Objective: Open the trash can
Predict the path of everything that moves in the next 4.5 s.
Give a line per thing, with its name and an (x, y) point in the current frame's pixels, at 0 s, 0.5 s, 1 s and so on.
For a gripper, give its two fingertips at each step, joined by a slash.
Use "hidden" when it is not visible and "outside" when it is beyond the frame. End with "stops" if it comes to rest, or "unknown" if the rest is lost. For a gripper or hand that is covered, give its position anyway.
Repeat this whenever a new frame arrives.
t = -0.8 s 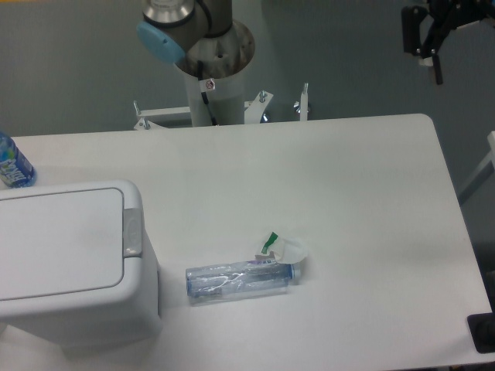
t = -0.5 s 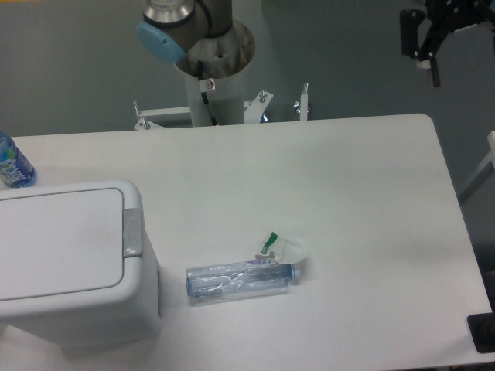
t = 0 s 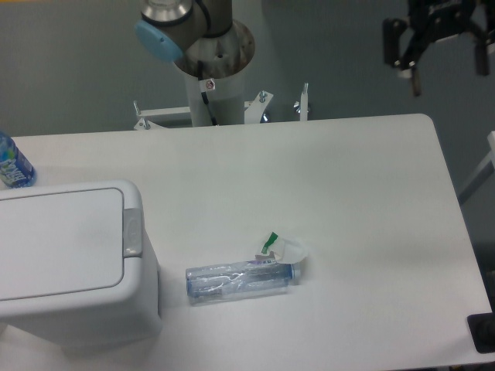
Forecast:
gripper: (493, 66)/(427, 87) (374, 141)/(312, 151) (265, 219)/(202, 214) (224, 248)/(162, 239) (208, 249)/(146, 240) (204, 249)/(143, 240) (198, 249)/(138, 240) stops

